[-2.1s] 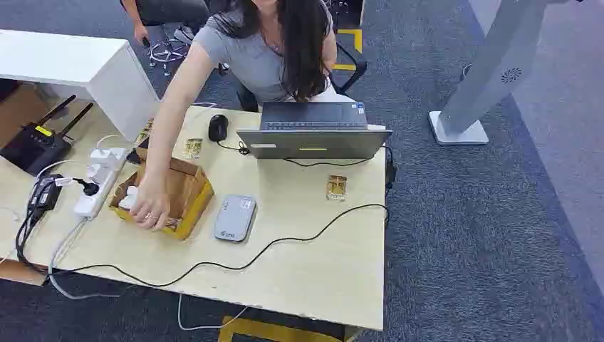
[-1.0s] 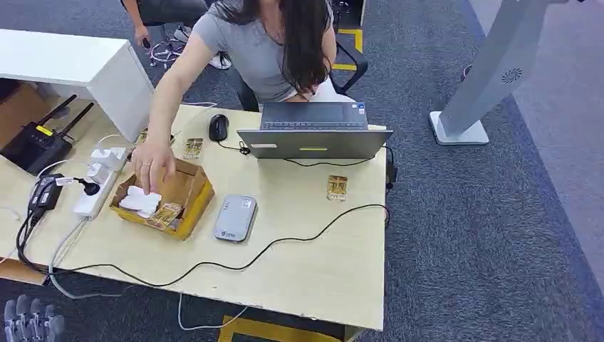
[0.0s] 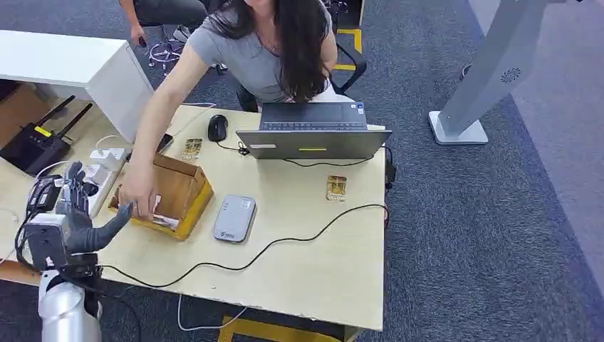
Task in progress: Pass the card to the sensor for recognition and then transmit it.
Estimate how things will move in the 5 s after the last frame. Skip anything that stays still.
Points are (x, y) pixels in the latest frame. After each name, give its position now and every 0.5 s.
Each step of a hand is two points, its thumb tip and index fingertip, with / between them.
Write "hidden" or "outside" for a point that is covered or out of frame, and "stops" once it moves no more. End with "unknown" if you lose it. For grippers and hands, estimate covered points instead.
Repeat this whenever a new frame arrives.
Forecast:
gold printed card: (192, 148) (192, 148) (188, 143) (148, 117) (106, 90) (109, 83) (114, 84) (173, 113) (231, 143) (228, 161) (240, 181)
robot hand: (129, 206)/(77, 163) (146, 162)/(95, 114) (115, 134)/(89, 65) (110, 122)/(85, 48) (108, 96)/(84, 33) (103, 88)/(98, 63) (107, 88)/(105, 77) (164, 116)/(164, 105) (222, 144)/(224, 132) (220, 163)/(222, 149) (231, 183)/(234, 169)
human hand of seated woman on the left: (154, 206)/(148, 219) (168, 147)/(157, 161) (192, 137)/(182, 146) (167, 112)/(159, 120) (119, 80)/(114, 81) (130, 82)/(121, 80) (171, 103)/(158, 102) (199, 113)/(185, 114) (227, 124)/(213, 126) (226, 126)/(211, 130) (226, 126)/(211, 131)

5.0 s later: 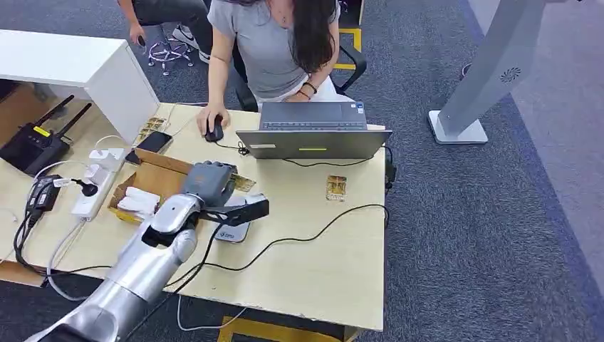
gold printed card: (240, 181) (244, 199) (235, 167) (223, 122) (213, 87) (215, 100) (236, 129) (239, 136) stops
robot hand: (231, 183)/(234, 169) (237, 200)/(240, 186) (227, 169)/(229, 154) (214, 125)/(212, 110) (203, 93)/(198, 75) (199, 106)/(192, 72) (201, 125)/(192, 67) (205, 169)/(194, 114) (195, 274)/(188, 225) (166, 277)/(163, 222) (156, 265)/(153, 211)
human hand of seated woman on the left: (226, 126)/(211, 131) (239, 28)/(233, 22) (238, 11)/(239, 8) (233, 15)/(243, 19) (227, 33)/(237, 42) (221, 96)/(209, 104) (240, 93)/(232, 98) (241, 0)/(235, 0) outside outside outside

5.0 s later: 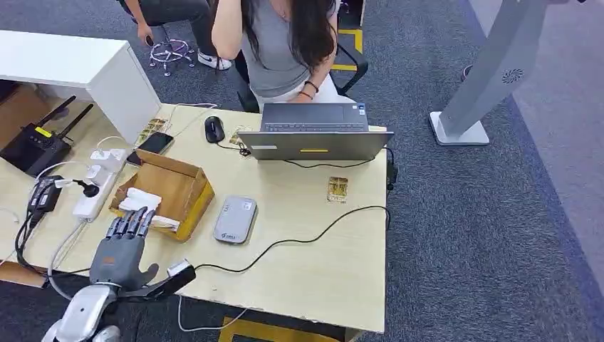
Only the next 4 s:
gold printed card: (150, 219) (150, 219) (150, 219) (151, 217) (156, 205) (164, 130) (177, 74) (200, 145) (196, 145)
robot hand: (156, 265)/(153, 211) (155, 256)/(153, 204) (155, 247)/(153, 197) (155, 226)/(157, 210) (157, 211)/(162, 200) (164, 134)/(165, 121) (171, 81)/(168, 54) (147, 182)/(138, 124) (26, 261)/(0, 253)
human hand of seated woman on the left: outside outside (226, 115)/(218, 119) (231, 118)/(224, 122) (226, 115)/(218, 119) (202, 85)/(196, 93) (184, 72)/(179, 83) (201, 135)/(193, 144) (195, 129)/(184, 143)

